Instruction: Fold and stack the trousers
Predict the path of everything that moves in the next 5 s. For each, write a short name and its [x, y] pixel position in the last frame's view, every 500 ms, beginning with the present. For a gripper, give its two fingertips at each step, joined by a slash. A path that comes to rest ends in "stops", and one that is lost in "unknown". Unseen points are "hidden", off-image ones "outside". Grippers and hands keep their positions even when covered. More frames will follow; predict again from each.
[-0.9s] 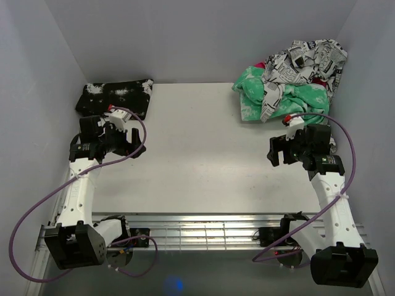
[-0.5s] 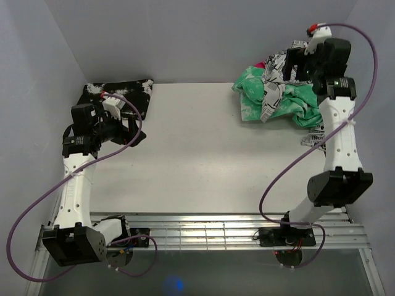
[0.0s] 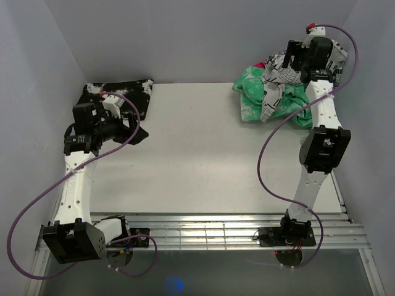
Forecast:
newspaper-print trousers: [305, 73] [305, 73] [305, 71] [300, 67] [280, 78] [248, 111] [247, 138] [235, 148] [231, 151] [230, 162] [228, 162]
green tie-dye trousers: [279, 97] [279, 97] [279, 97] [279, 97] [279, 97] [279, 97] [277, 94] [270, 93] [267, 93] stops
robot's left gripper: [132, 129]/[148, 133] [132, 136]/[148, 139] [132, 136]/[148, 139] [132, 133]/[148, 136] [131, 130]/[147, 132] [135, 126]/[150, 134] [144, 135]/[155, 150] [134, 137]/[148, 148] [137, 149]/[148, 163] [151, 155]/[157, 170] [152, 151]/[158, 166]
robot's right gripper: [286, 59]/[305, 60] [282, 72]/[294, 73] [293, 58]/[293, 58] [321, 4]/[322, 4] outside [232, 65]/[232, 65] [189, 121]/[189, 121] [161, 138]/[161, 138] [179, 134]/[179, 133] [205, 133]/[217, 122] [307, 121]/[324, 112]

